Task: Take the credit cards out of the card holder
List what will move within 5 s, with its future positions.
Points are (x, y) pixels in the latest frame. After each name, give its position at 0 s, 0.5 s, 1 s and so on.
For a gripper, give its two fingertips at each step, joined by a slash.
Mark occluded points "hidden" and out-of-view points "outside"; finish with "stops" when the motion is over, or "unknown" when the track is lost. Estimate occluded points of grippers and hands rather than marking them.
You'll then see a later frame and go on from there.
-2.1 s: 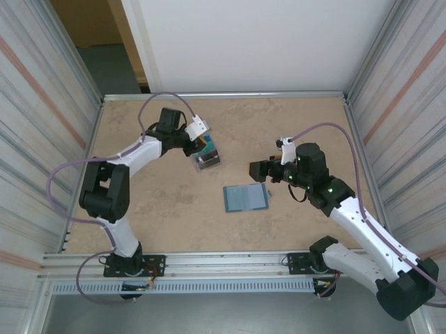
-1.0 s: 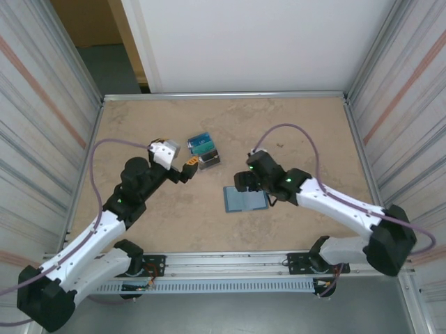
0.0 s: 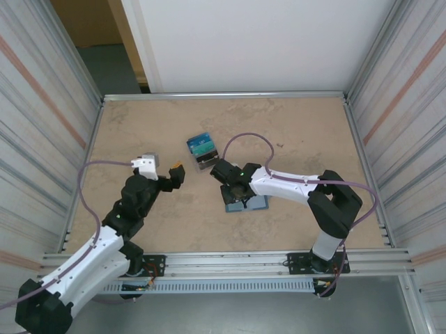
robot's left gripper: (154, 160)/(179, 161) (156, 162)/(181, 163) (157, 163)/(181, 164) (158, 162)/(182, 163) (168, 160)/(193, 165) (179, 158)/(203, 167) (195, 162)/(218, 175) (211, 171)/(232, 186) (214, 177)/(234, 190) (217, 177)/(237, 191) (217, 178)/(237, 192)
robot's right gripper: (229, 197)/(239, 194) (229, 202)/(240, 198) (229, 203)/(240, 200) (233, 200)/(238, 199) (239, 198)/(246, 197) (253, 195)/(260, 194) (269, 194)/(277, 194) (271, 181)/(290, 187) (260, 187)/(270, 190) (252, 193)/(258, 195) (252, 195)/(255, 196)

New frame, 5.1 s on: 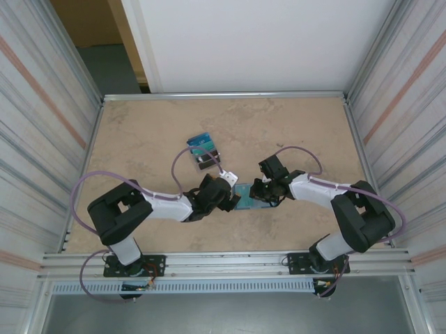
robot's left gripper: (217, 178)/(237, 192) (216, 179)/(235, 193) (216, 179)/(235, 194) (215, 180)/(233, 195) (210, 182)/(229, 197) (212, 178)/(231, 193) stops

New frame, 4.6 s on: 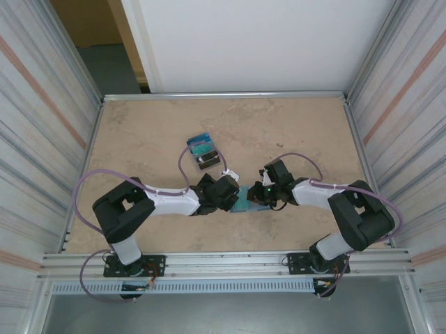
robot's left gripper: (213, 179)/(232, 193) (213, 179)/(232, 193) (213, 179)/(232, 193) (213, 178)/(232, 193) (222, 172)/(241, 187) (221, 175)/(239, 191) stops

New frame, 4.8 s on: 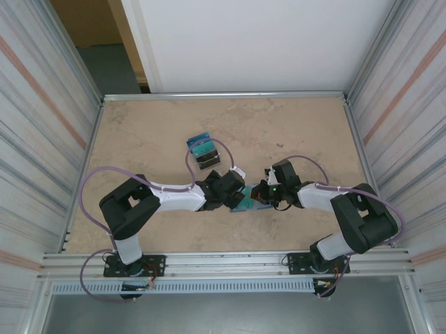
teal credit card: (245, 197) (253, 196) (261, 196) (258, 191) (247, 189) (235, 189) (232, 192) (230, 189) (221, 172) (211, 158) (210, 150)
robot's left gripper: (220, 177)/(239, 192) (220, 177)/(238, 192) (221, 175)/(238, 191) (212, 160)/(233, 175) (204, 156)/(224, 171) (222, 171)/(230, 186) (231, 187)/(231, 189) (231, 188)/(231, 189) (221, 167)/(221, 168) (207, 155)/(208, 155) (204, 146)/(204, 146)
robot's right gripper: (250, 196)/(250, 196) (255, 194)/(255, 194) (264, 194)/(264, 194) (263, 190)/(263, 190) (250, 188)/(250, 188) (239, 186)/(239, 186) (236, 191)/(236, 191) (235, 191)/(241, 184) (241, 178)/(257, 169) (234, 161)/(249, 162) (226, 151)/(234, 153)

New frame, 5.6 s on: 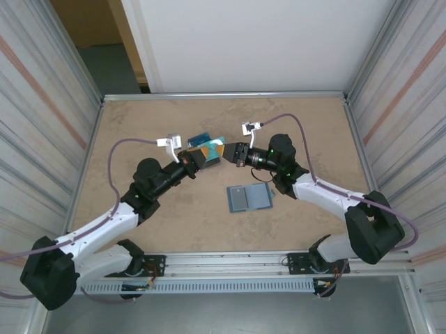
teal credit card: (213, 148) (215, 152) (226, 166) (238, 180) (234, 183) (233, 185) (228, 178) (217, 163) (206, 148) stops
robot's left gripper: (207, 147)/(207, 147) (204, 152)/(213, 155) (207, 146)/(220, 161) (224, 164)/(228, 178) (233, 174)/(233, 183) (234, 181)/(234, 182) (229, 171)/(229, 172) (210, 147)/(210, 147) (207, 140)/(207, 140) stops
robot's right gripper: (217, 147)/(218, 147) (220, 151)/(220, 151) (234, 169)/(234, 169) (242, 178)/(242, 178) (238, 182)/(238, 182) (237, 184)/(237, 184) (234, 186)/(248, 174) (249, 172)/(270, 167) (254, 170)/(276, 168) (257, 169)/(279, 168) (258, 168)/(281, 168)

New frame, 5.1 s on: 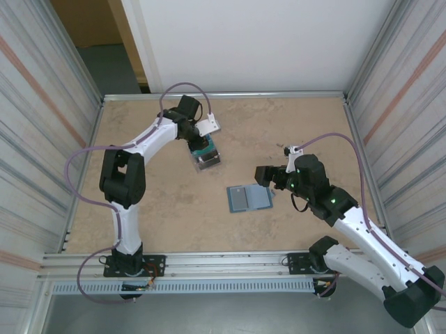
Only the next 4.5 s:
blue card holder: (249, 198) (249, 198) (249, 198) (249, 198) (249, 198) (250, 197) (251, 197) (247, 198) (239, 200) (236, 202)
robot's left gripper: (204, 138)/(206, 142) (203, 135)/(207, 142) (182, 128)/(201, 145) (153, 153)/(179, 156) (148, 167)/(172, 163) (150, 170)/(174, 166) (149, 169)/(174, 166) (149, 169)/(173, 165) (146, 166)/(171, 162) (155, 159)/(181, 160)
robot's right gripper: (258, 169)/(281, 168) (259, 168)/(282, 169) (260, 175)/(283, 177) (243, 194)/(256, 192) (232, 202)/(242, 199) (234, 202)/(243, 200) (235, 201)/(242, 200) (238, 201)/(241, 200) (226, 204)/(228, 204) (229, 203)/(231, 202)

